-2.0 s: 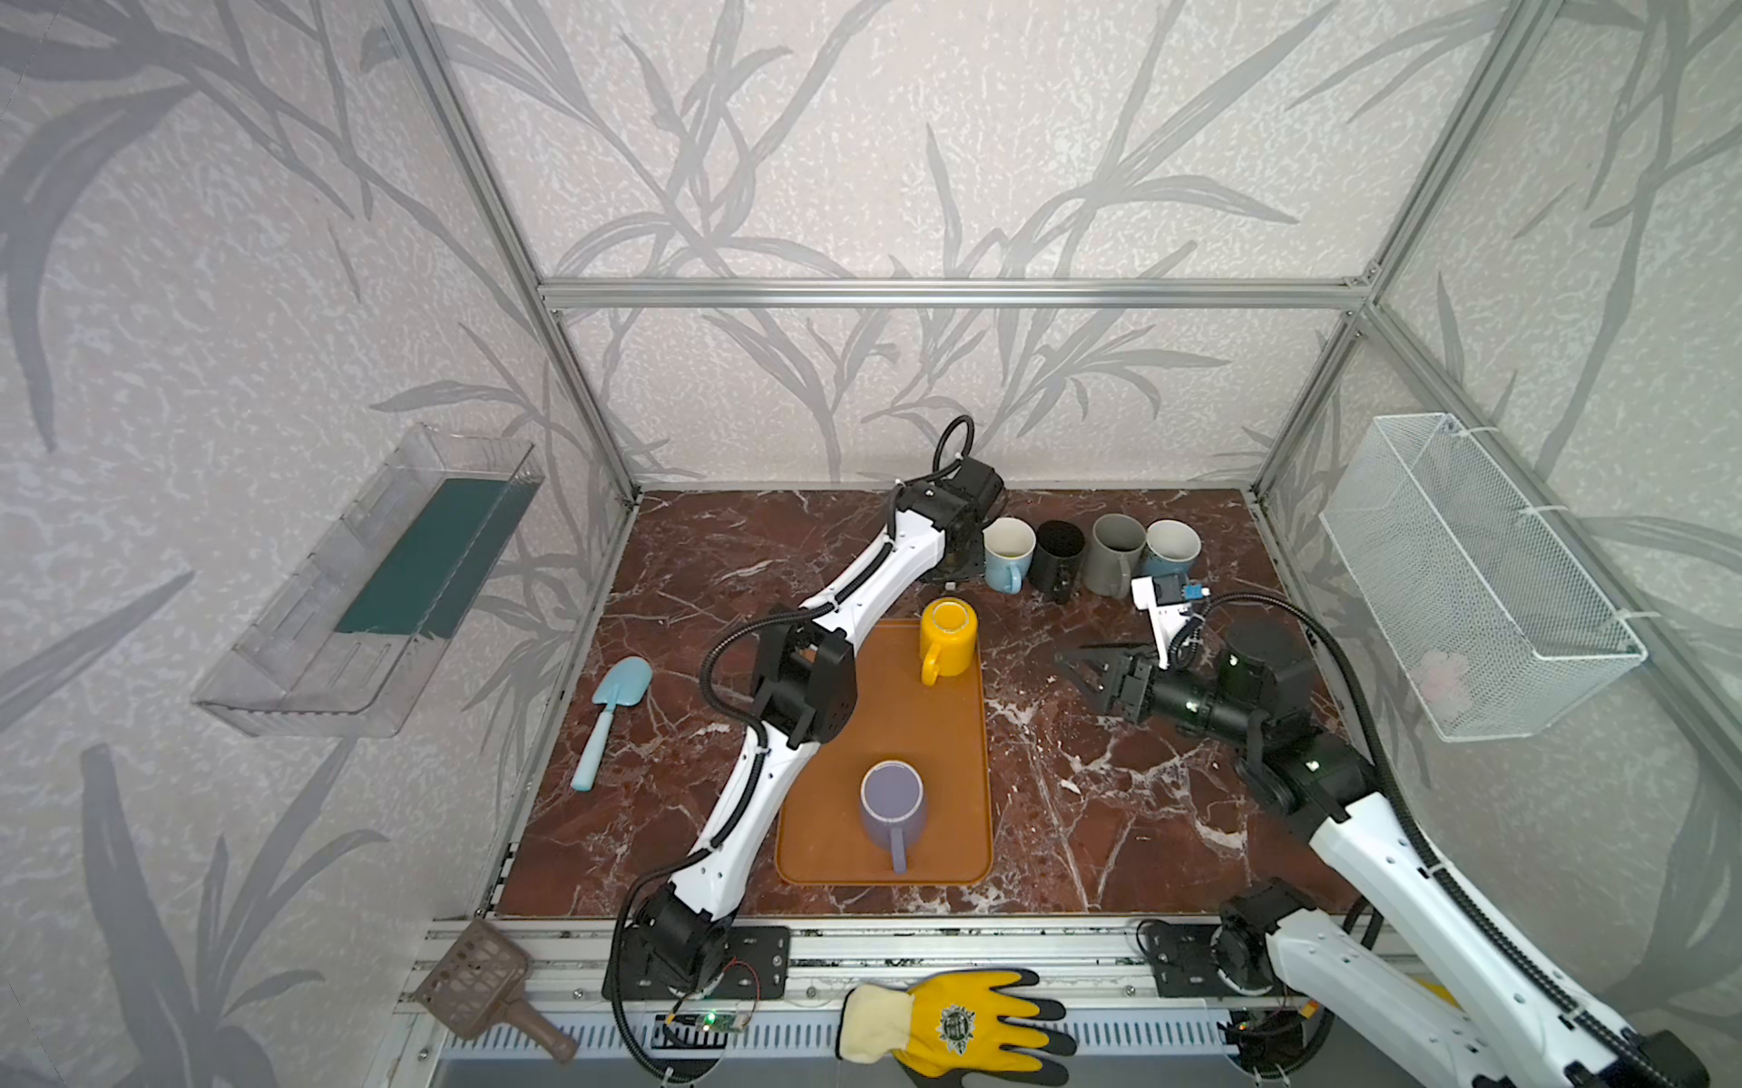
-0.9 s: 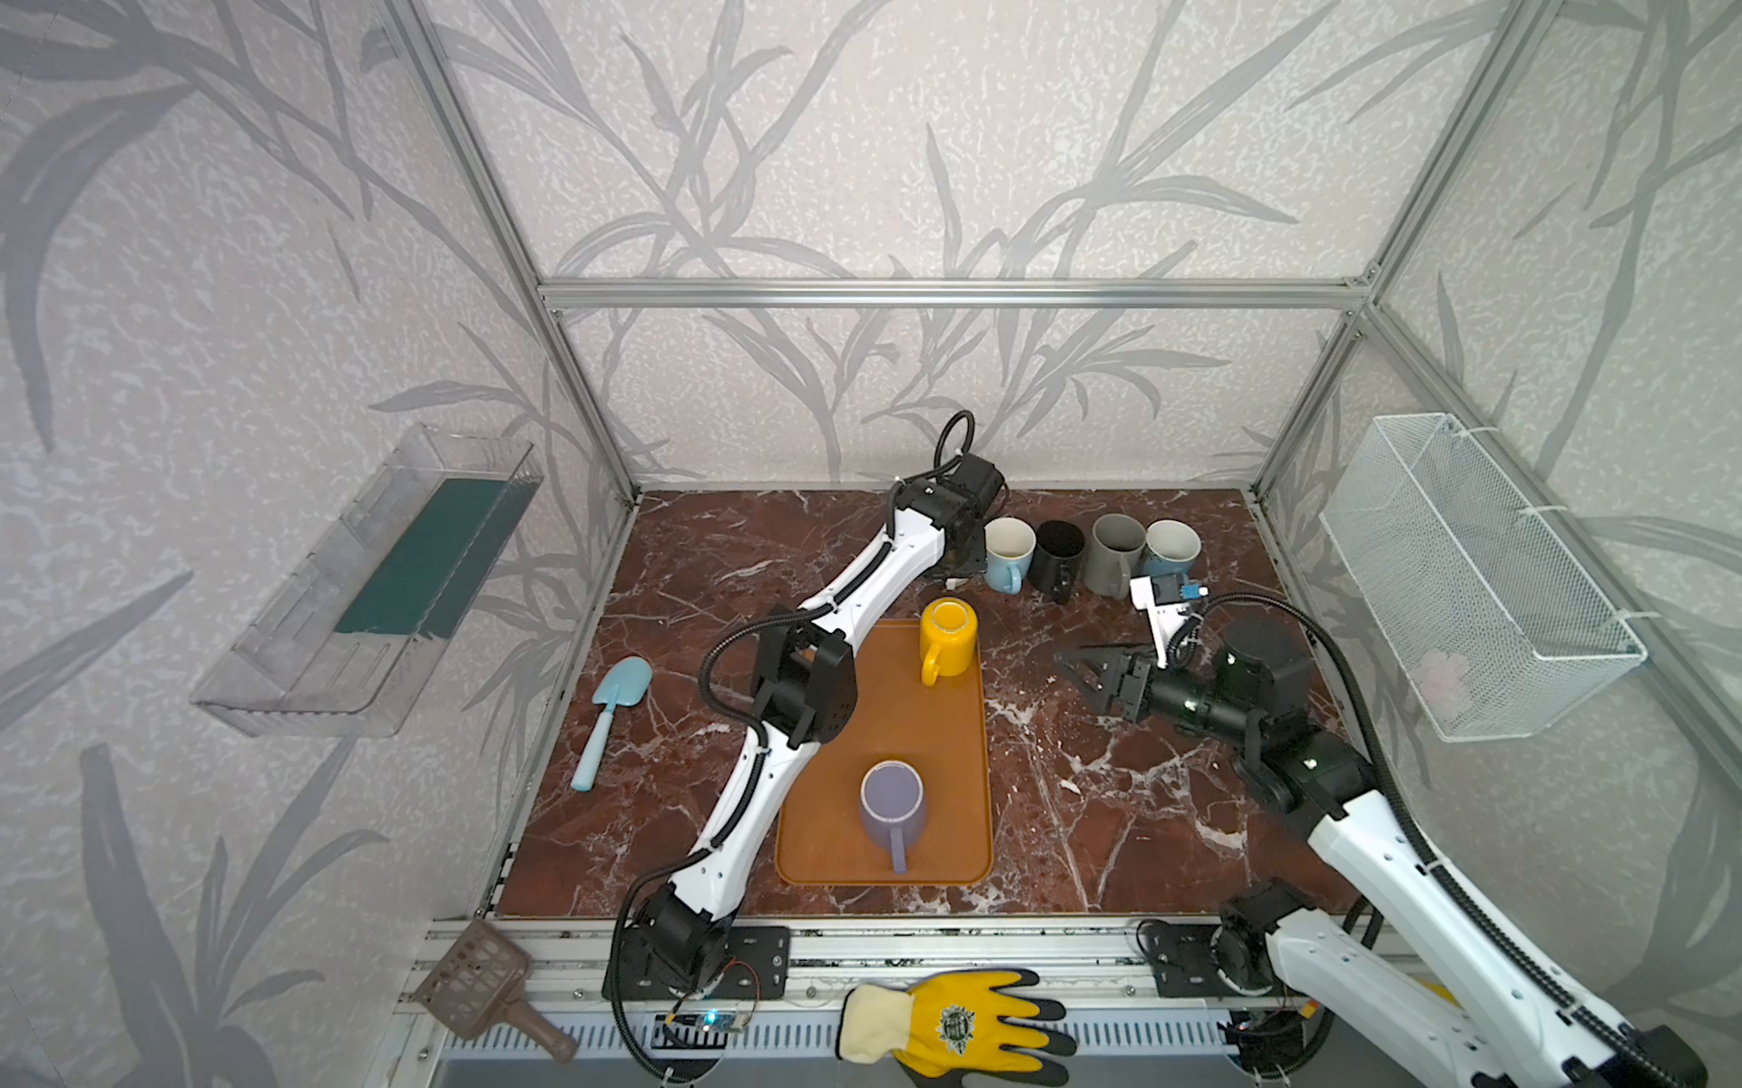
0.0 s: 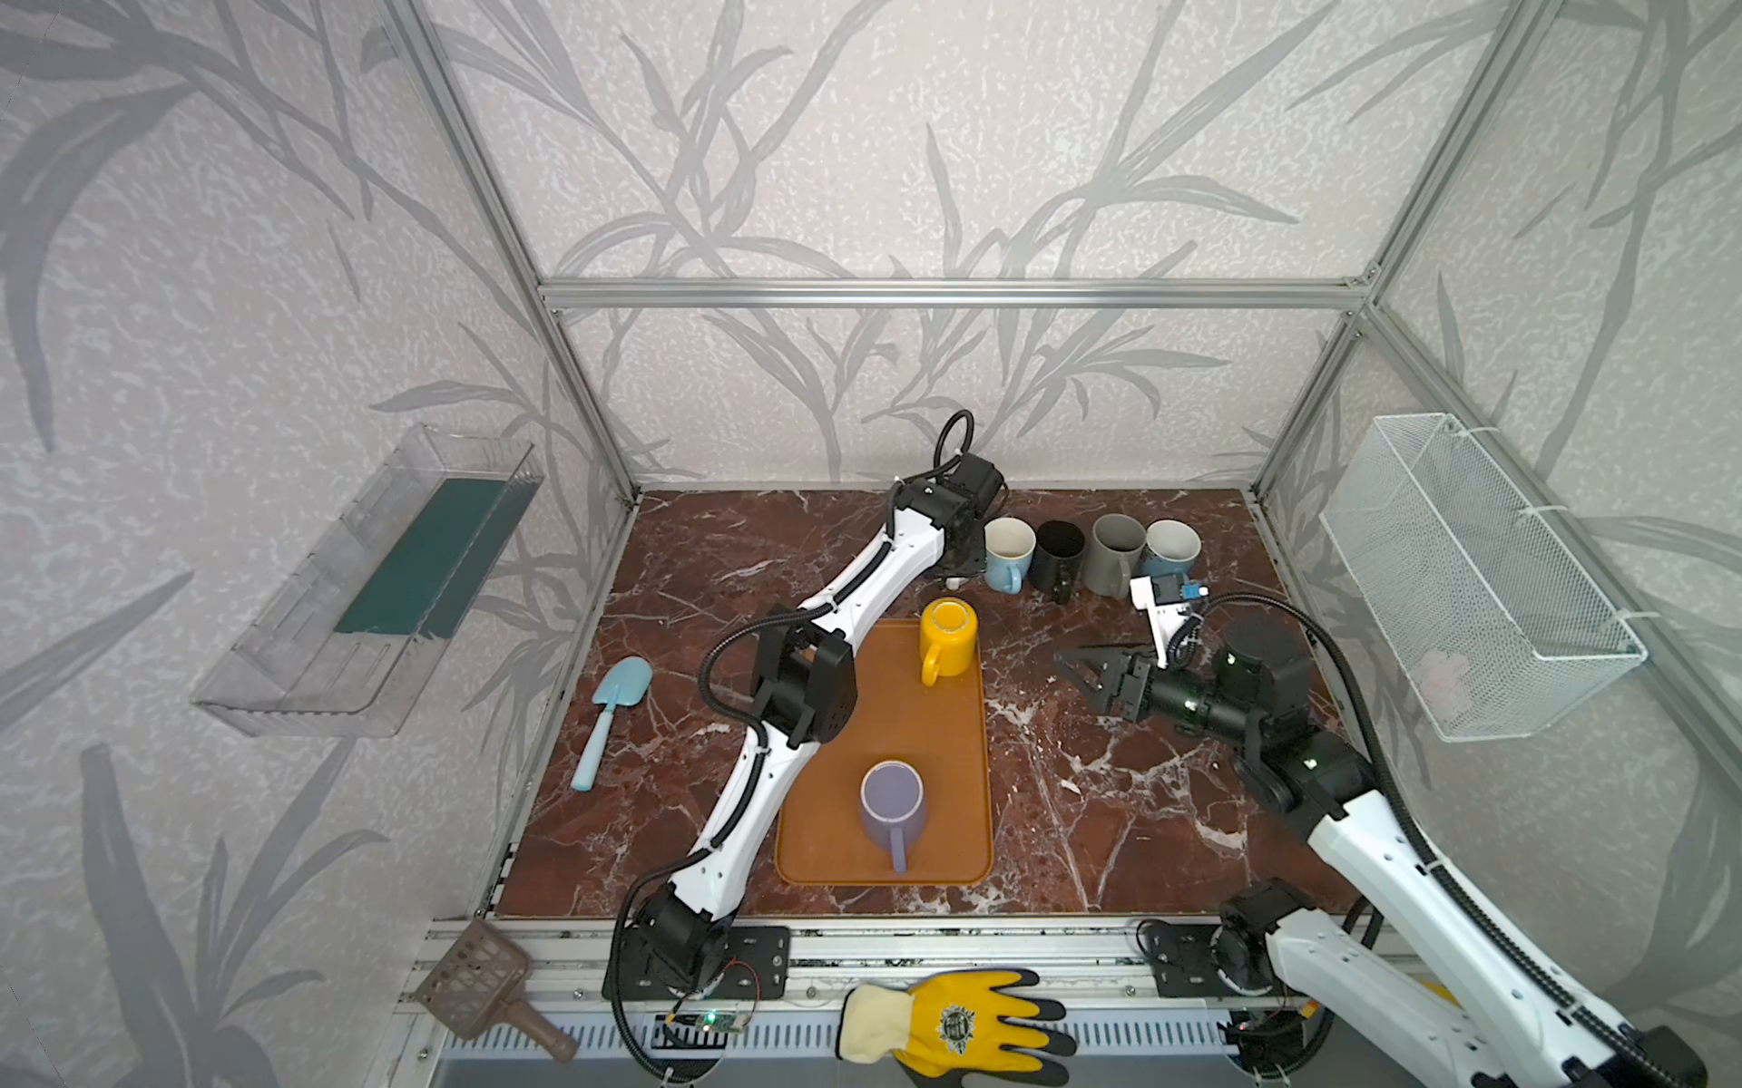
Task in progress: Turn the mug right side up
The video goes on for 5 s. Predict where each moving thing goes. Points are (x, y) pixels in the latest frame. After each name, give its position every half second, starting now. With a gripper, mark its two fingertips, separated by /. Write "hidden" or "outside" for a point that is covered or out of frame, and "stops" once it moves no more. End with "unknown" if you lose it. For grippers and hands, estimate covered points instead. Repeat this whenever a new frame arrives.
robot's left gripper: (943, 567)/(964, 566) (938, 572)/(963, 571) (924, 554)/(951, 553) (874, 614)/(902, 613) (838, 668)/(865, 668) stops
robot's right gripper: (1055, 657)/(1077, 652) (1054, 657)/(1077, 652) (1040, 664)/(1070, 663) (987, 702)/(1033, 698) (952, 688)/(1004, 685) (925, 661)/(977, 664) (922, 666)/(975, 668) (935, 667)/(984, 665) (966, 669)/(1005, 664) (957, 654)/(992, 642) (957, 664)/(987, 652)

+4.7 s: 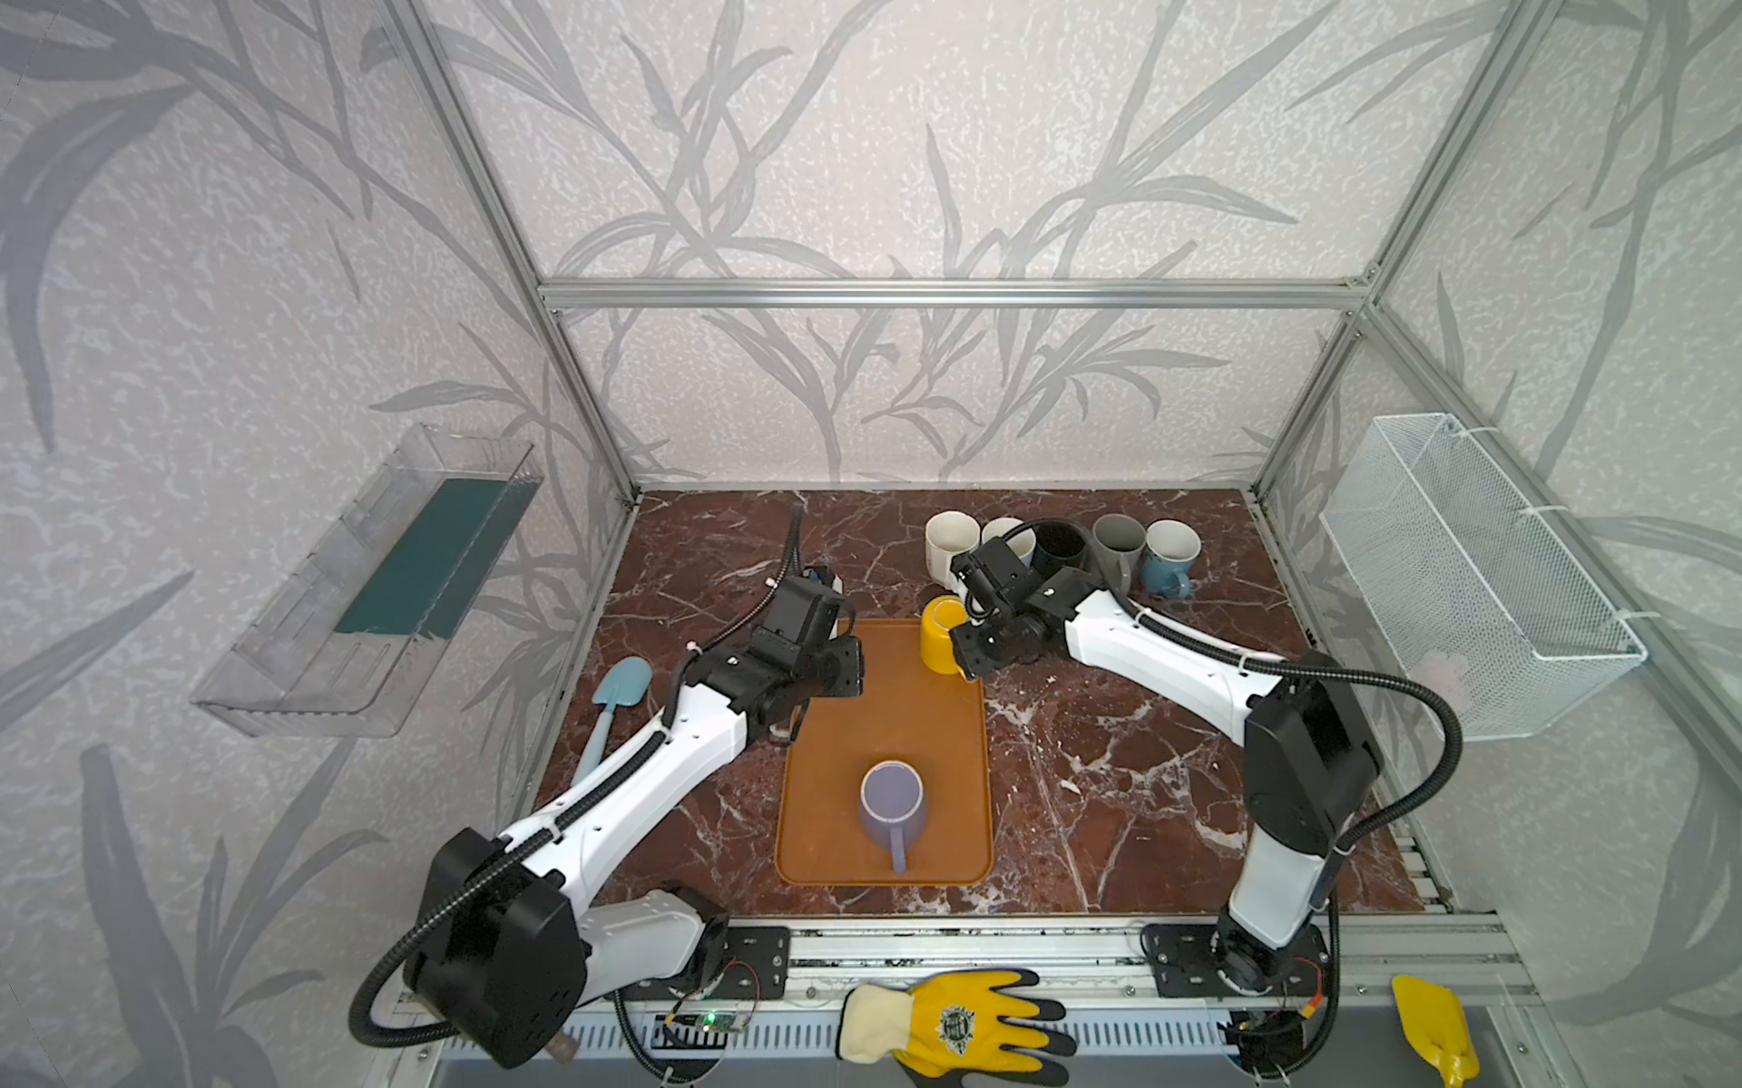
robot's right gripper: (957, 657)/(989, 645) (956, 662)/(983, 651) (957, 660)/(979, 651) (957, 660)/(977, 652) (960, 660)/(976, 653) (959, 659)/(970, 654) (959, 659)/(969, 655) (965, 661)/(975, 657) (966, 668)/(976, 663) (953, 657)/(963, 652) (934, 651)/(943, 647)

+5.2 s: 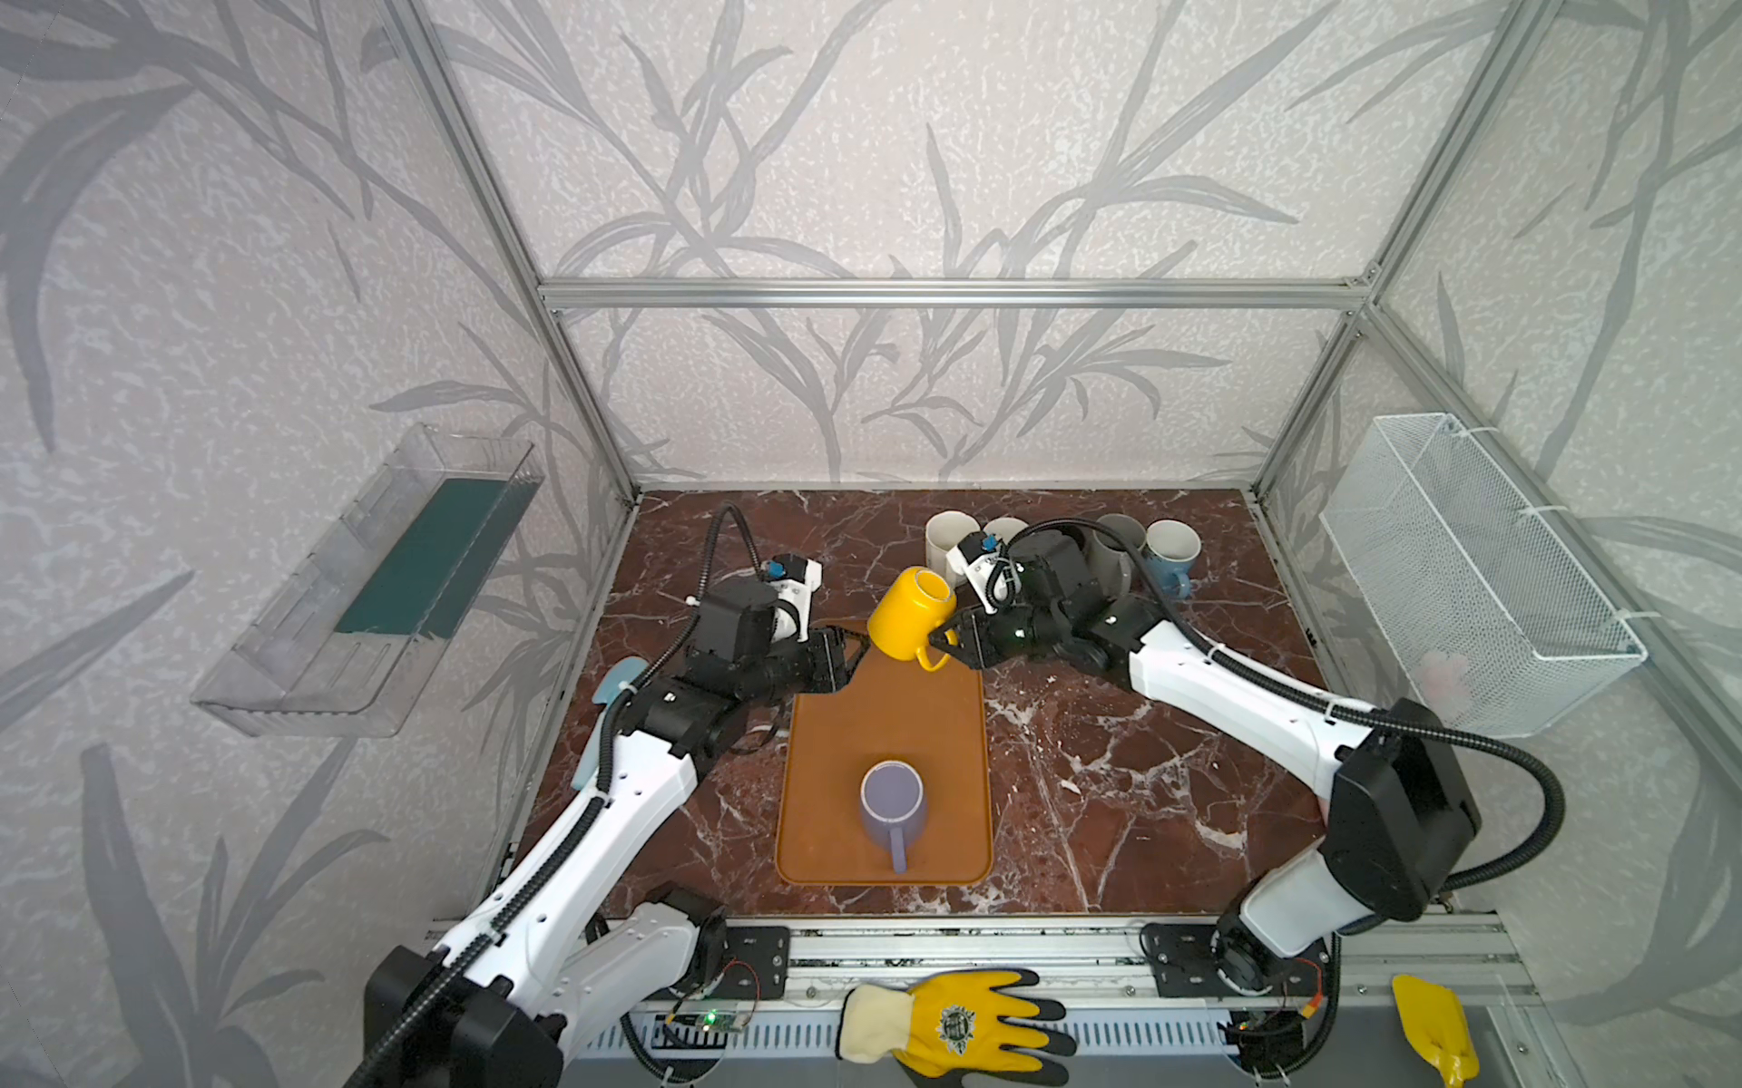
yellow mug: (912, 617) (896, 585) (885, 568) (882, 544) (874, 533) (872, 531) (871, 530) (874, 533) (876, 540) (874, 560) (863, 583)
robot's left gripper: (845, 642)/(867, 641) (853, 640)/(871, 638) (868, 619)/(880, 617) (871, 600)/(879, 597) (875, 586)/(878, 584) (875, 577)/(877, 576) (875, 576)/(876, 575) (875, 577)/(876, 576) (874, 583)/(875, 582) (868, 605)/(871, 604) (859, 627)/(863, 624)
robot's right gripper: (930, 638)/(938, 635) (915, 610)/(921, 609) (907, 597)/(911, 597) (905, 578)/(907, 578) (896, 570)/(897, 569) (892, 567)/(893, 567) (892, 567)/(892, 567) (890, 568)/(891, 567) (889, 581)/(891, 578) (907, 591)/(912, 589) (918, 585)/(925, 584)

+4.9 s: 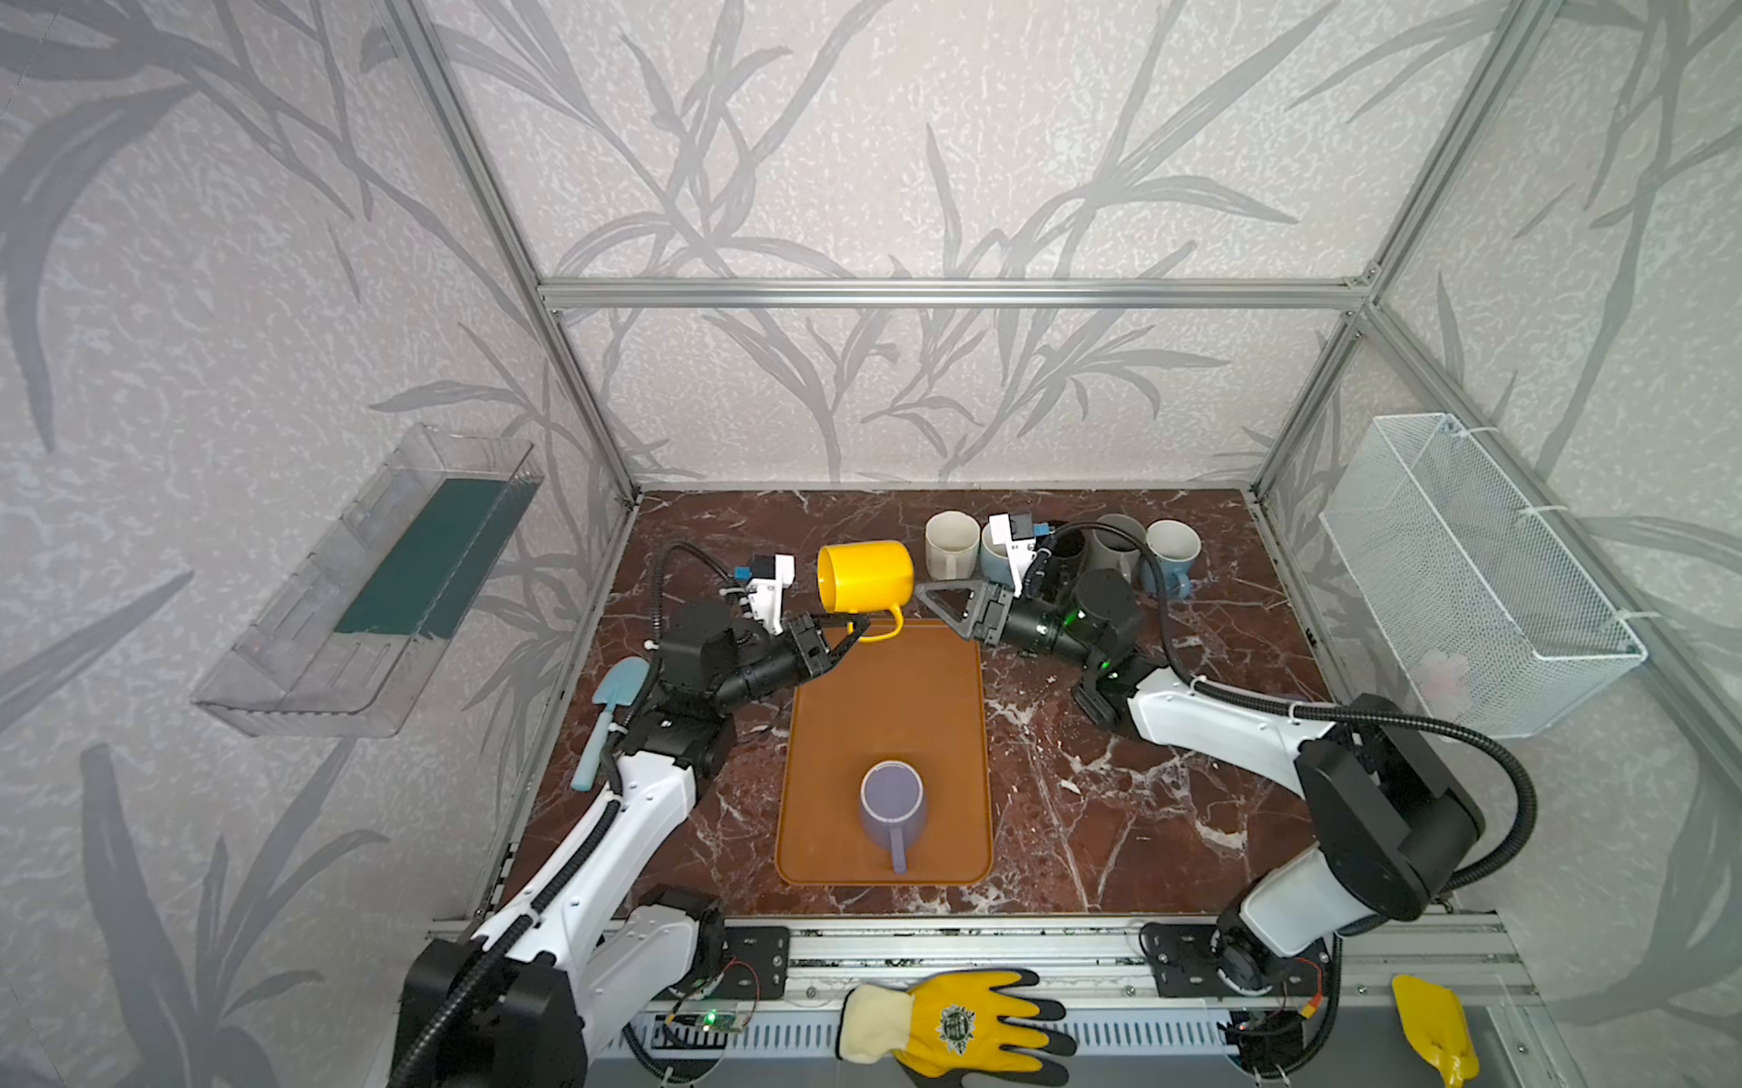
robot's left gripper: (862, 622)/(865, 620) (848, 637)/(853, 635) (837, 638)/(842, 635) (833, 635)/(841, 634) (828, 626)/(836, 625) (829, 616)/(837, 615) (848, 599)/(857, 599) (859, 583)/(866, 583) (873, 576)/(880, 576) (884, 569)/(891, 569) (888, 570)/(895, 570)
robot's right gripper: (917, 586)/(924, 585) (922, 584)/(929, 584) (923, 586)/(931, 586) (926, 589)/(937, 588) (943, 602)/(958, 599) (962, 625)/(982, 620) (986, 643)/(1009, 636) (1000, 657)/(1026, 649) (1008, 661)/(1035, 653) stops

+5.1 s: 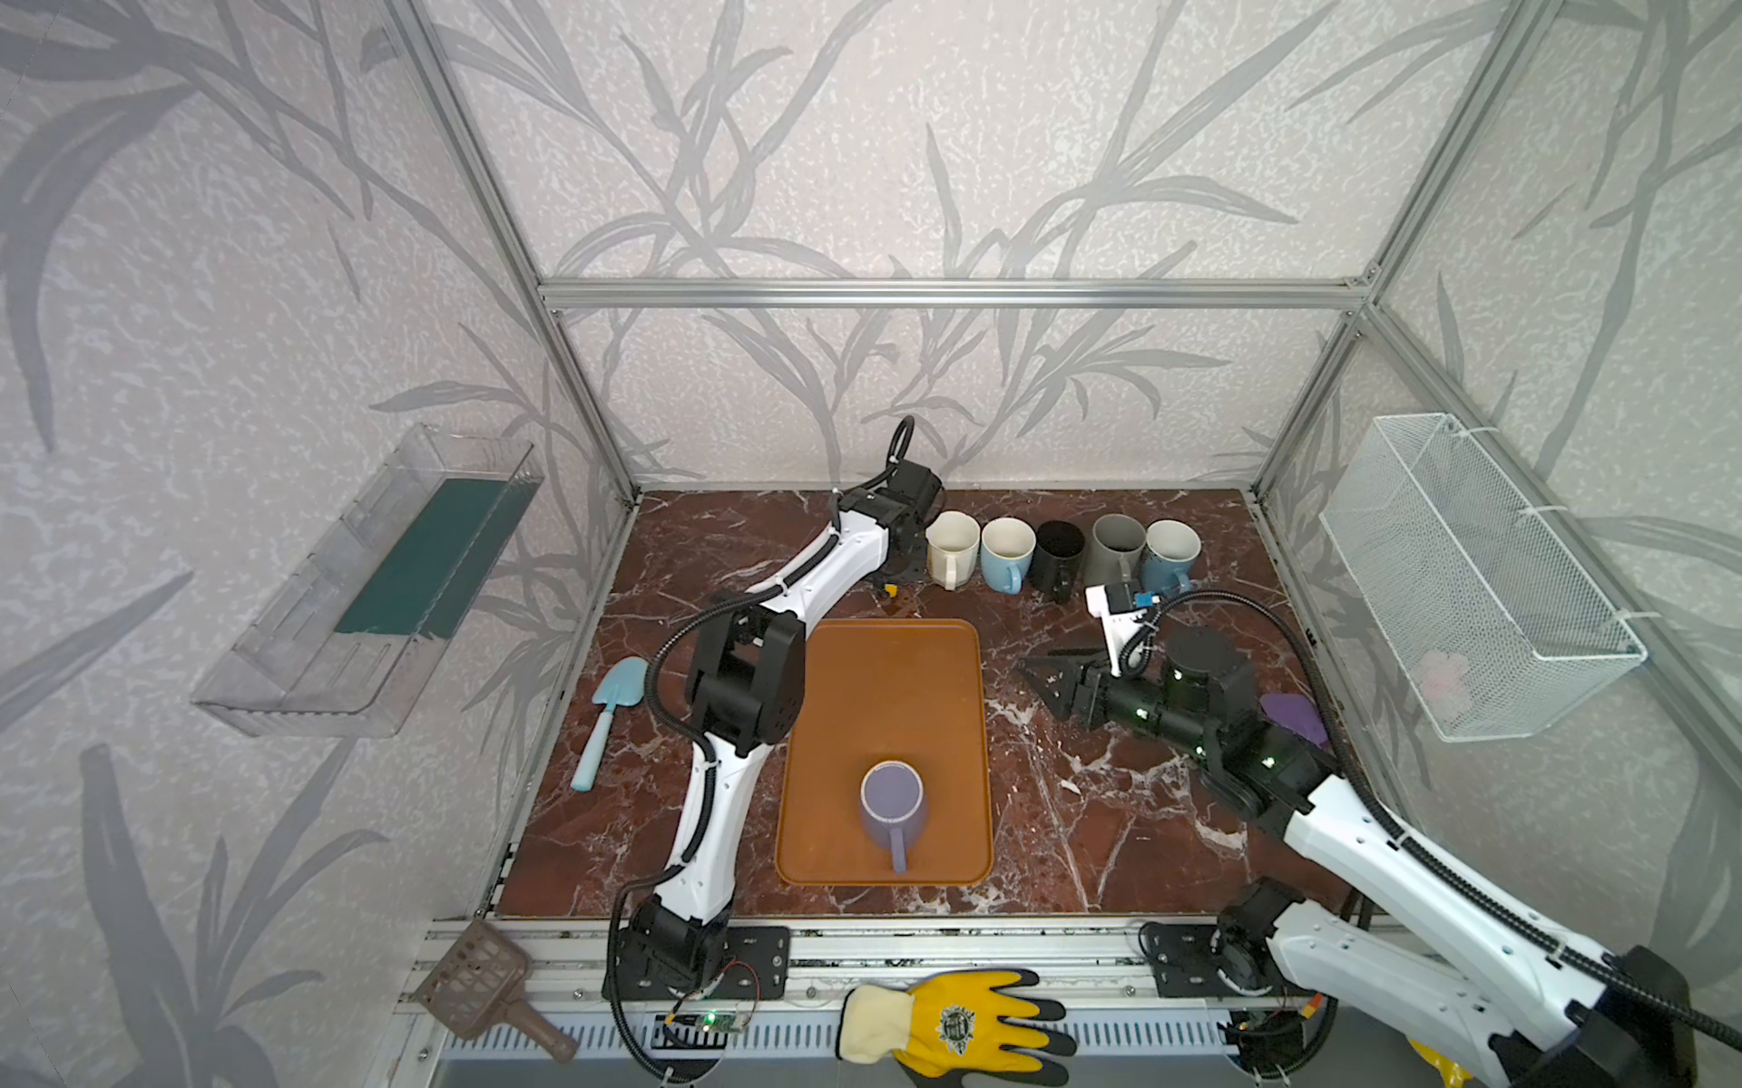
robot's left gripper: (888, 570)/(896, 571) (890, 574)/(897, 575) (891, 574)/(898, 575) (891, 574)/(898, 575) (890, 574)/(898, 575) (889, 569)/(901, 570) (887, 569)/(900, 571) (882, 568)/(901, 570) (868, 556)/(889, 558) (838, 573)/(860, 572) (834, 596)/(856, 594)
robot's right gripper: (1020, 663)/(1047, 655) (1026, 666)/(1055, 658) (1029, 666)/(1057, 657) (1031, 667)/(1060, 659) (1036, 666)/(1065, 658) (1039, 669)/(1069, 660) (1039, 669)/(1069, 660) (1035, 672)/(1067, 663) (1017, 690)/(1052, 676) (960, 767)/(998, 743) (924, 857)/(963, 821)

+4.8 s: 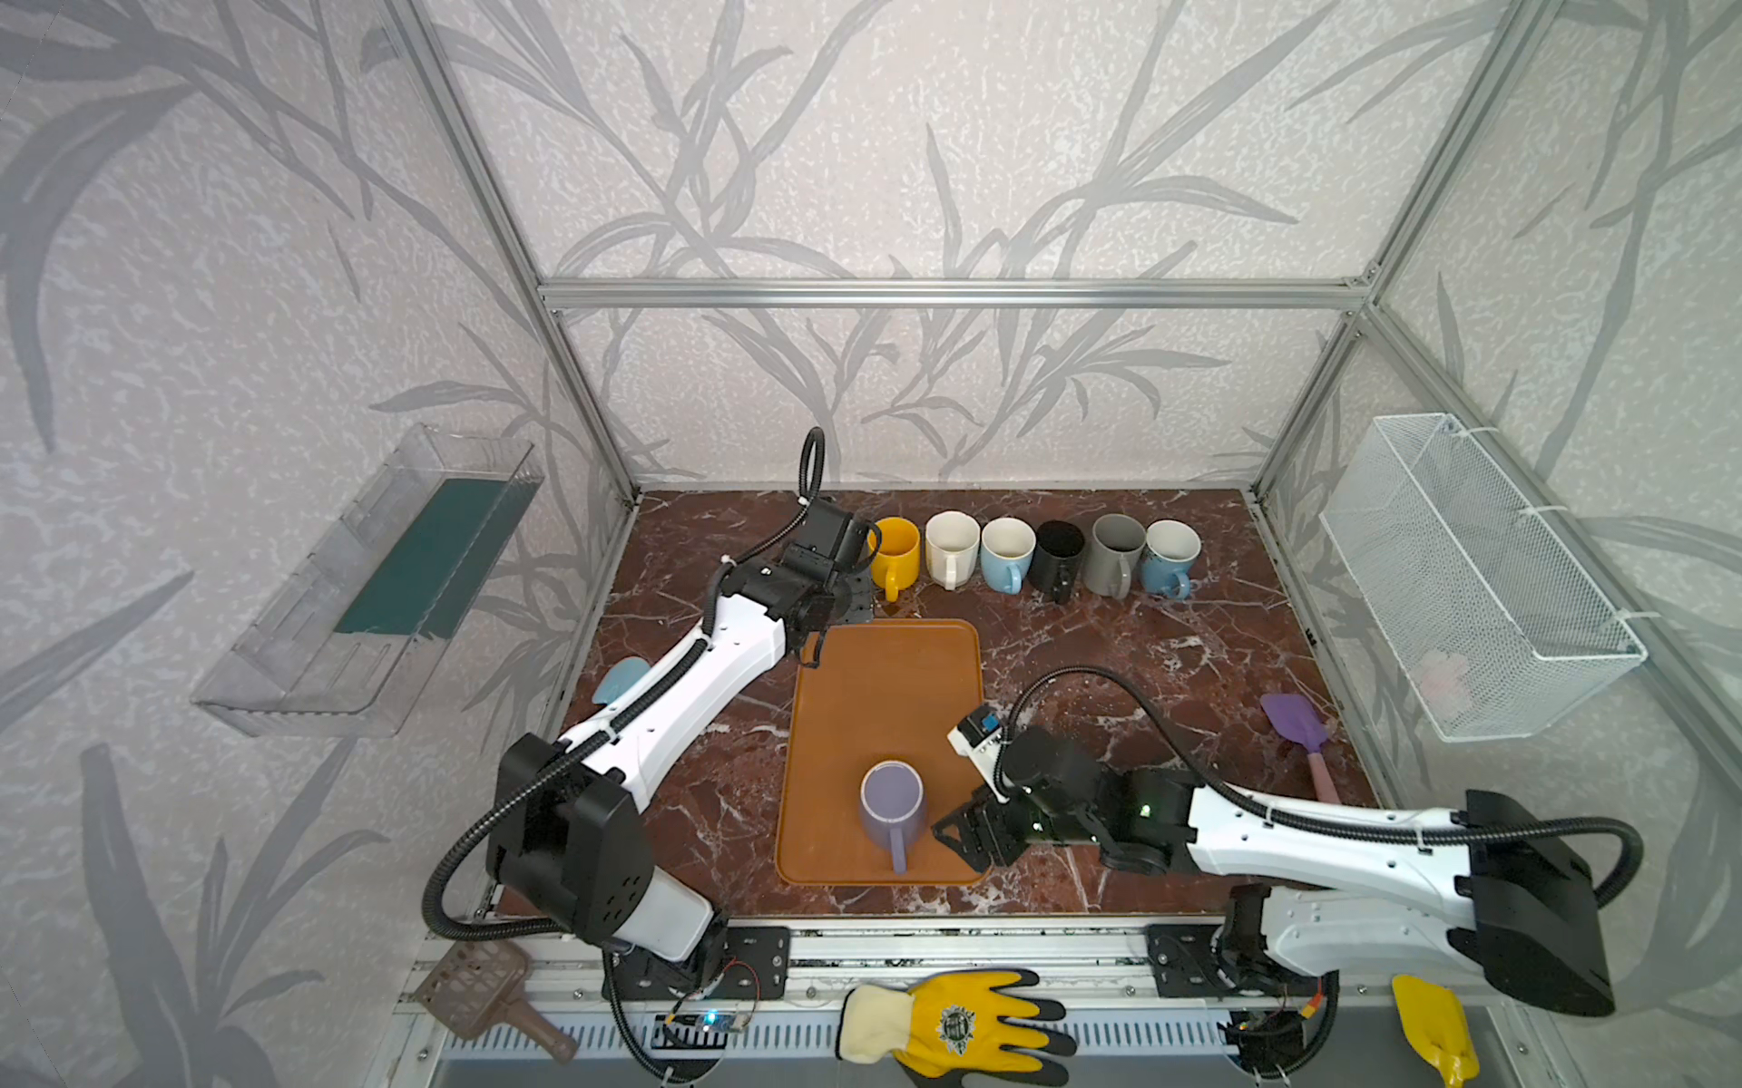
purple mug: (893, 808) (893, 808) (893, 808) (895, 791) (897, 771) (897, 751) (893, 743) stops
robot's right gripper: (934, 832)/(973, 799) (904, 867)/(946, 830) (895, 860)/(940, 824) (882, 848)/(929, 813) (899, 818)/(940, 790) (914, 775)/(941, 756) (909, 765)/(932, 746) (908, 769)/(928, 751) (911, 768)/(928, 752) (916, 763)/(925, 755) (924, 757)/(933, 749)

